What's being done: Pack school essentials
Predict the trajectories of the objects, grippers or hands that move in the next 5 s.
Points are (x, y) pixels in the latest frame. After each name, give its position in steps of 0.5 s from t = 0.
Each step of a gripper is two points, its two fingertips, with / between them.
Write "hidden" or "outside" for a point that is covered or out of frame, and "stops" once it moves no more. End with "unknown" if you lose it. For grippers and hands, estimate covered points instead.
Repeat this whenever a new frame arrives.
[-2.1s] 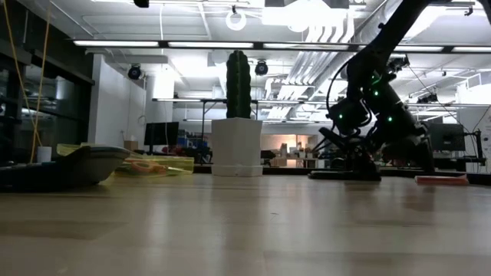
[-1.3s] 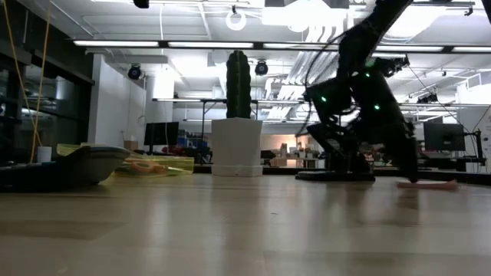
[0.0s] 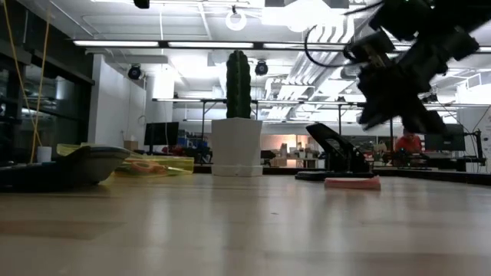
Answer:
pink sticky note pad: (352, 183) (352, 183) (352, 183) (350, 182) (348, 181) (305, 133) (259, 2) (258, 1) (257, 2) (257, 0) hidden
robot's right gripper: (359, 125)/(362, 129) (364, 126)/(358, 135) (376, 179)/(358, 173) (374, 191)/(364, 186) (377, 190)/(377, 190) (323, 115)/(323, 115) outside outside outside outside outside

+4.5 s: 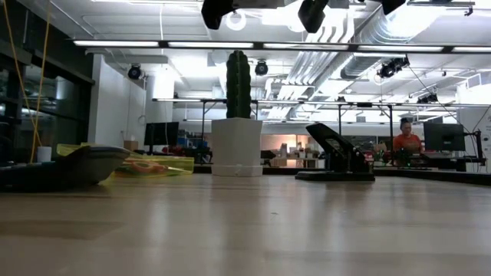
pink sticky note pad: (257, 0) hidden hidden hidden hidden (186, 29) (169, 84) (152, 140) (151, 149) (150, 159) (150, 165)
robot's left gripper: outside outside (202, 1)/(202, 1) outside outside (184, 30)/(184, 30) (152, 136)/(152, 136) (148, 140)/(148, 140) (153, 143)/(153, 143) (149, 142)/(157, 144) (182, 101)/(192, 96)
robot's right gripper: outside outside outside/(293, 1) outside outside outside outside outside/(293, 1) outside/(294, 6) stops

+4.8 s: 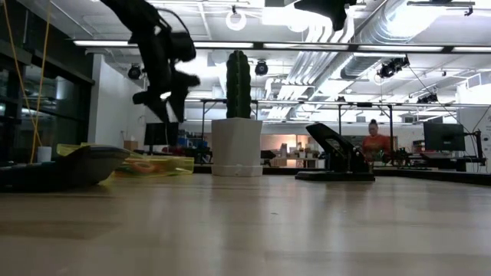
robot's left gripper: (167, 128)/(178, 125) (214, 12)/outside outside outside outside (11, 45)/outside outside outside outside outside outside
robot's right gripper: outside/(294, 6) outside/(294, 5) outside outside outside outside outside/(294, 1) outside/(296, 6) outside/(297, 10) outside/(298, 15) outside/(298, 15)

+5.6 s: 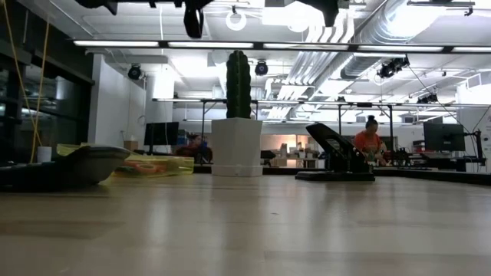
robot's left gripper: outside outside (227, 30)/(227, 30) (152, 134)/(152, 134) (152, 149)/(152, 149) (154, 139)/(164, 136) (198, 16)/outside outside outside (136, 27)/(136, 27) (129, 29)/(129, 29)

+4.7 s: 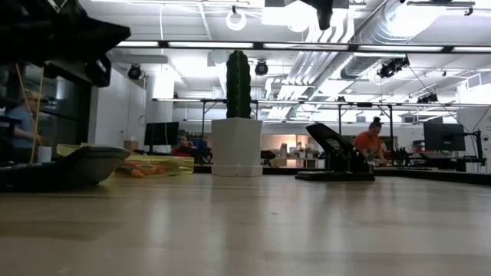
robot's left gripper: (131, 34)/(131, 34) (129, 30)/(129, 30) (128, 28)/(128, 28) (123, 31)/(123, 31) (118, 56)/(118, 56) stops
robot's right gripper: outside outside (357, 37)/(357, 37) (376, 46)/(376, 46) (381, 97)/(381, 97) (385, 68)/(385, 68) (384, 58)/(384, 58) (384, 70)/(384, 70) stops

